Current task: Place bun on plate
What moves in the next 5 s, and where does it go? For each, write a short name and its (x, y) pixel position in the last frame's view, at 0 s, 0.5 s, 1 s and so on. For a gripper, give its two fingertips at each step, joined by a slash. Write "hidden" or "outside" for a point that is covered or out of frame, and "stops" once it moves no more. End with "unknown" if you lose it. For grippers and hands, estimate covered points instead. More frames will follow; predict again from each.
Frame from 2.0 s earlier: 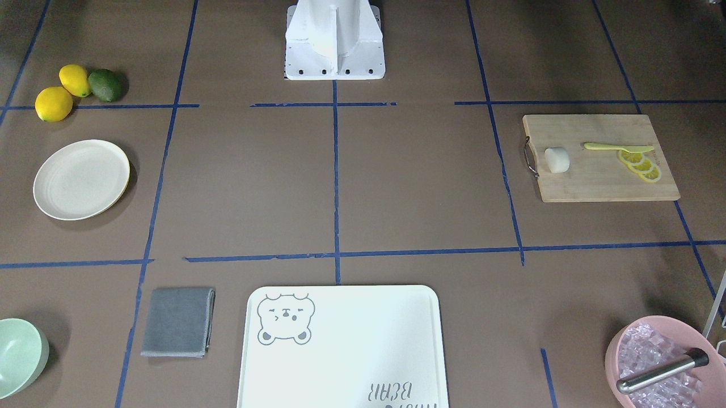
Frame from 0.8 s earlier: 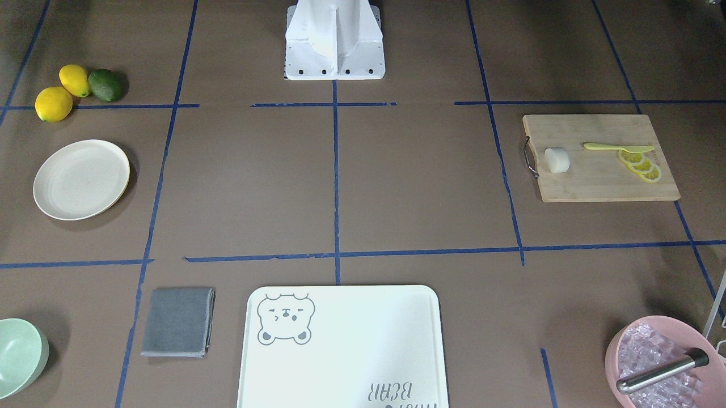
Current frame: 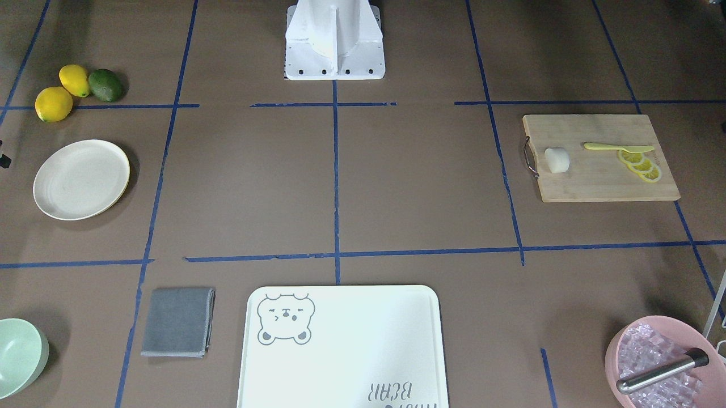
round white plate: (82, 179) (82, 179) (83, 179) (86, 178) (98, 182) (127, 192) (196, 198) (251, 197) (295, 192) (338, 186) (347, 185)
robot's left gripper: outside/(724, 132) outside/(722, 133) outside/(720, 133) outside/(720, 133) outside/(720, 133) outside/(720, 133) outside/(720, 133) outside/(718, 133) outside/(716, 134) outside/(710, 135) outside/(709, 135)
robot's right gripper: (8, 166)/outside (45, 171)/(7, 176) (55, 174)/(20, 178) (59, 179)/(35, 182) (53, 181)/(50, 181) (82, 192)/(80, 193) (154, 203)/(152, 204) (236, 201)/(235, 201) (298, 187)/(296, 187) (308, 180)/(303, 180) (302, 188)/(270, 187)

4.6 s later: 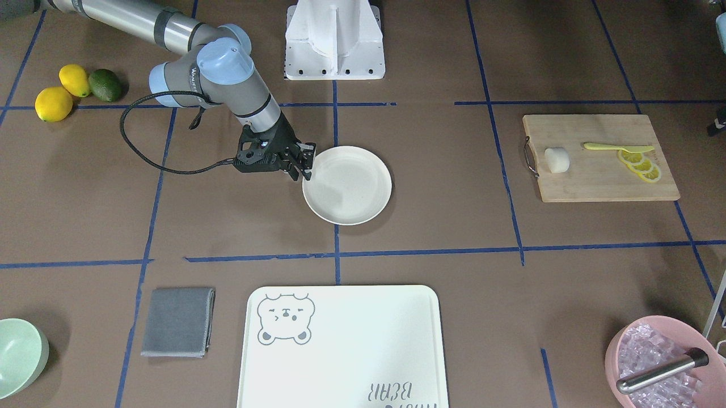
small white bun: (556, 160) (556, 160) (556, 160) (556, 160) (556, 160) (556, 160) (556, 160) (556, 160) (551, 160) (541, 159) (531, 159)
robot's left gripper: outside/(709, 135) outside/(709, 135) outside/(709, 135) outside/(711, 140) outside/(711, 146) outside/(696, 160) (643, 182)/(602, 173) (592, 174)/(555, 173) (578, 167)/(544, 166) (558, 168)/(548, 167) (531, 163)/(523, 163)
robot's right gripper: (310, 181)/(301, 181) (292, 191)/(255, 190) (190, 206)/(142, 208) (33, 201)/outside outside outside stops

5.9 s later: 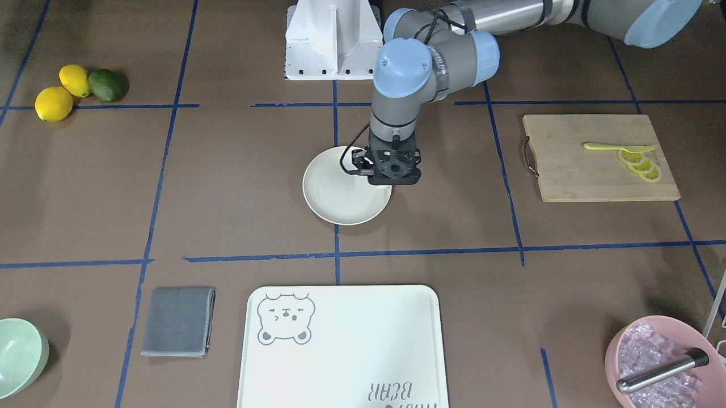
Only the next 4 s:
small white bun: (363, 162) hidden hidden hidden (339, 181) stops
robot's left gripper: (386, 182)/(376, 182) (342, 192)/(331, 191) (348, 189)/(319, 188) (397, 191)/(356, 187) (559, 205)/(514, 191) (705, 195)/(656, 183) outside/(701, 166) outside/(722, 148) outside

